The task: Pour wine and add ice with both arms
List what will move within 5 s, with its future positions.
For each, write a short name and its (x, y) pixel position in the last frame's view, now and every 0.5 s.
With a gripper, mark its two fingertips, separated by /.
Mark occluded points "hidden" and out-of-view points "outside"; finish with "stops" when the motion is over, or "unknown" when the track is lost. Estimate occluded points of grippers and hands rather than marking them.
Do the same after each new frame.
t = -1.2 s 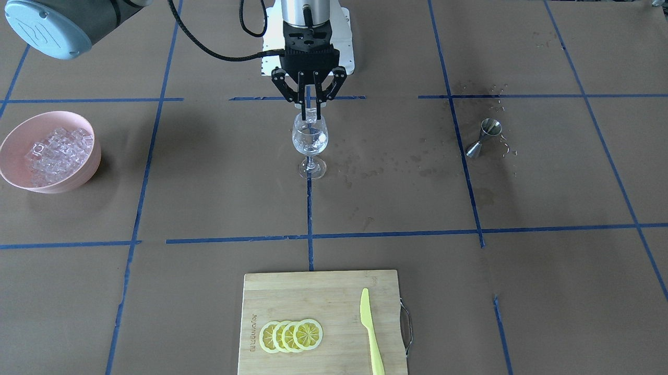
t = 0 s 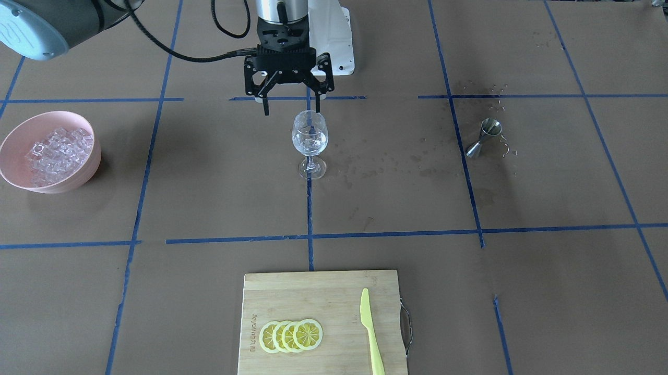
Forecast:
robot's right gripper: (316, 112)/(271, 115) (218, 140)/(165, 148) (66, 157)/(6, 173) outside outside outside stops

